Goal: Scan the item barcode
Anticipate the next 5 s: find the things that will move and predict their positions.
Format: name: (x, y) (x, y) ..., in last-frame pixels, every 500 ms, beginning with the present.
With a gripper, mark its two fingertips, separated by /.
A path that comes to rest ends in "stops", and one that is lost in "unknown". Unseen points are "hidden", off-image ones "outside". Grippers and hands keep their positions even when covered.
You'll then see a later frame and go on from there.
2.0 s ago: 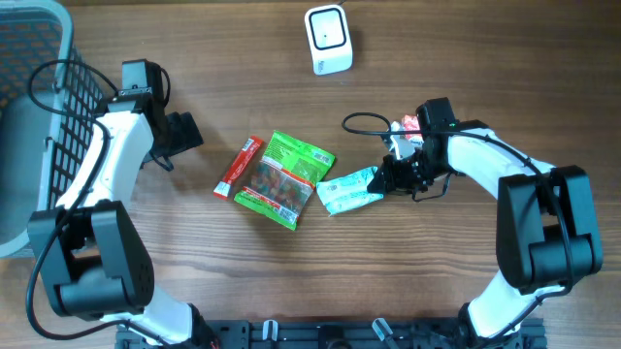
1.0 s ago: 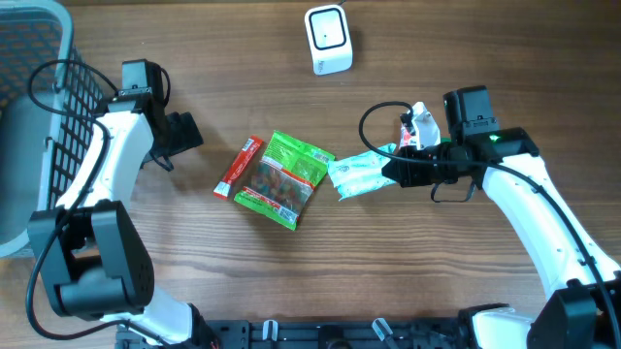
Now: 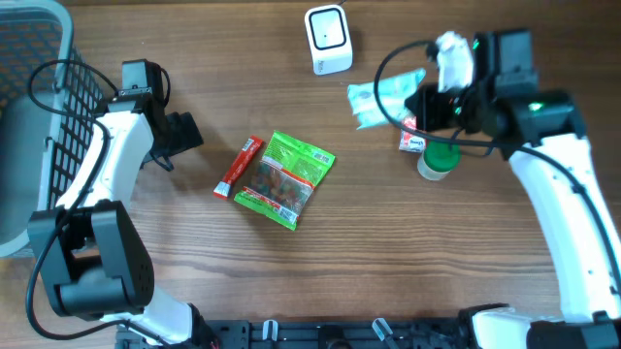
light teal wipes packet: (387, 98) hidden hidden (327, 17) (334, 14) (354, 83) (376, 169) (376, 164) (376, 166) (387, 148) (398, 152)
small pink packet: (412, 134) (412, 134) (412, 134) (412, 134) (412, 134) hidden hidden (412, 134) (414, 125) (420, 114) (420, 114)
robot's right gripper: (410, 100)/(411, 100) outside (336, 7)/(336, 6) (330, 21)/(330, 20) (332, 20)/(333, 20) (385, 47)/(386, 46) (391, 154)/(393, 152) (361, 135)/(369, 133) (366, 169)/(369, 169) (375, 170)/(380, 169) (352, 134)/(354, 134)

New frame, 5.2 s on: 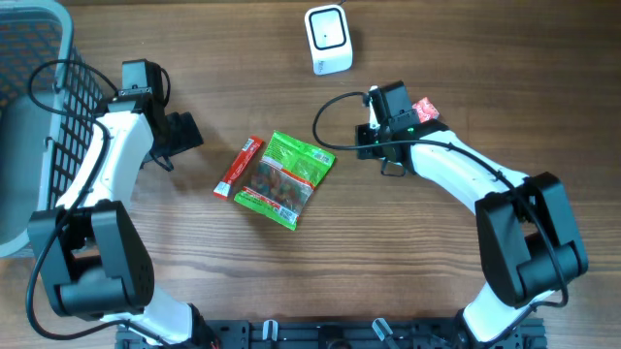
light teal wipes packet: (402, 153) (415, 155) hidden (420, 151) hidden hidden hidden (420, 151) stops
green snack bag: (284, 179) (284, 179) (284, 179) (285, 179) (287, 180) (289, 181) (313, 177) (345, 171) (344, 171) (340, 171) (338, 171)
robot's right gripper: (367, 140)/(370, 140) (350, 120)/(367, 114) (302, 154)/(321, 136) (321, 161)/(327, 155) (369, 166)/(382, 158) (327, 152)/(344, 141) (326, 164)/(326, 164) (383, 162)/(383, 162) (371, 159)/(372, 159) (371, 161)/(372, 161) (363, 162)/(378, 155)

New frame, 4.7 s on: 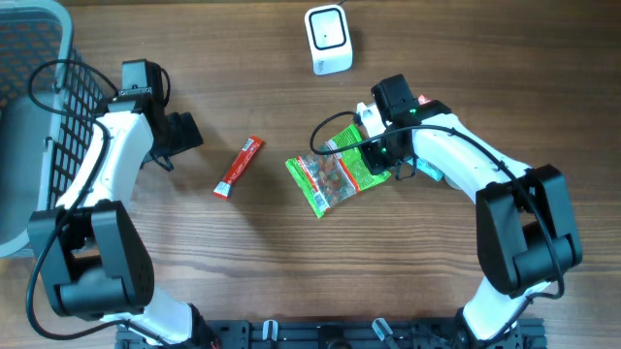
green snack bag: (338, 171) (339, 171) (339, 171) (340, 171) (347, 169) (347, 169) (352, 168) (355, 169) (353, 178) (349, 180) (345, 180)
robot's left gripper: (145, 157)/(190, 141) (145, 157)/(190, 141) (204, 151)/(211, 148) (297, 161)/(297, 161) (314, 170)/(314, 170) (314, 170)/(314, 170) (304, 178)/(304, 178) (313, 181)/(314, 180) stops
robot's right gripper: (368, 164)/(376, 160) (360, 159)/(376, 151) (354, 159)/(373, 151) (357, 155)/(375, 149) (352, 153)/(369, 145) (350, 143)/(368, 135) (354, 141)/(373, 133) (353, 154)/(372, 147) (345, 174)/(358, 171) (336, 167)/(345, 168) (332, 173)/(339, 173)

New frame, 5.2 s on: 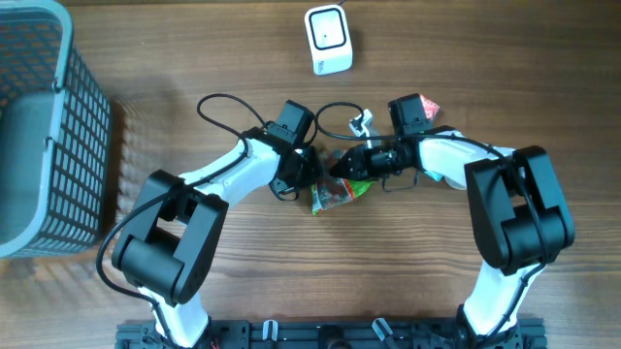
green snack bag: (343, 180) (349, 177) (355, 174) (364, 147) (377, 84) (390, 21) (364, 13) (338, 5) (338, 13) (390, 70) (397, 105)
robot's left gripper: (313, 180)/(313, 180) (310, 178)/(310, 178) (243, 127)/(243, 127) (171, 139)/(214, 122) stops
robot's right gripper: (330, 173)/(334, 174) (329, 178)/(329, 178) (360, 174)/(360, 174) (366, 166)/(366, 166) (405, 99)/(405, 99) (395, 19)/(395, 19) outside outside (321, 9)/(321, 8) (397, 73)/(397, 73) (403, 122)/(429, 110)

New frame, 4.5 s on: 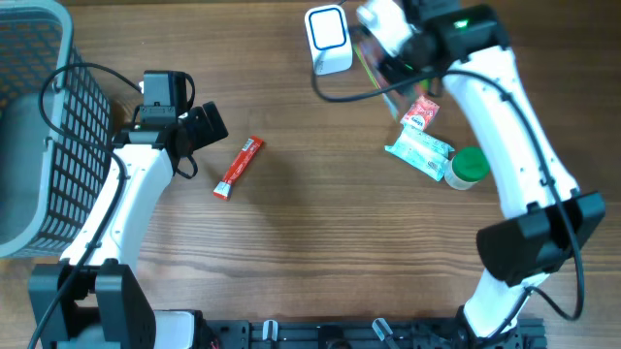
green snack bag: (390, 70) (397, 105) (404, 141) (407, 155) stops
red stick sachet: (238, 168) (238, 168) (238, 168) (254, 168) (276, 168) (279, 166) (284, 159) (304, 145) (324, 131) (331, 117) (336, 40)
robot's left gripper: (170, 140)/(214, 122) (170, 140)/(214, 122) (193, 143)/(214, 135) (232, 178)/(232, 177) (280, 192)/(280, 192) (267, 149)/(267, 149) (270, 151)/(270, 151) (270, 151)/(270, 151) (205, 121)/(210, 118) (173, 135)/(209, 112) (173, 135)/(209, 112)
robot's right gripper: (397, 73)/(397, 73) (403, 122)/(429, 110) (318, 129)/(351, 122) (319, 136)/(346, 133) (317, 157)/(342, 153) (290, 169)/(306, 162) (287, 173)/(301, 169) (282, 182)/(283, 182) (335, 152)/(335, 152) (358, 139)/(359, 138) (392, 56)/(393, 56)

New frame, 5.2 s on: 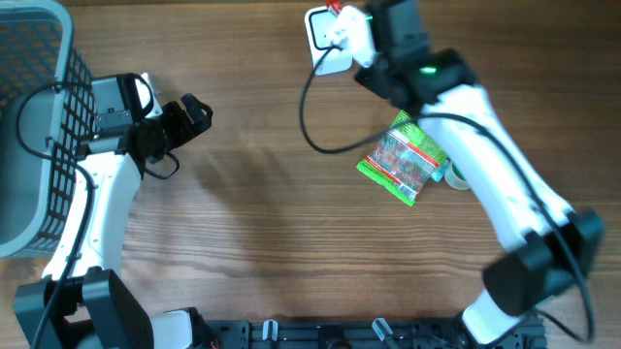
red stick sachet: (339, 10) (343, 32) (339, 29) (332, 20) (355, 74) (381, 156) (350, 179) stops
robot's right gripper: (377, 50)/(377, 49) (362, 40)/(362, 40) (358, 36)/(358, 35) (358, 47)/(358, 47) (375, 113)/(376, 112) (379, 154)/(418, 145) (360, 110)/(406, 101) (372, 77)/(425, 67) (478, 135)/(554, 122) (479, 172)/(549, 162) (439, 178)/(492, 171)

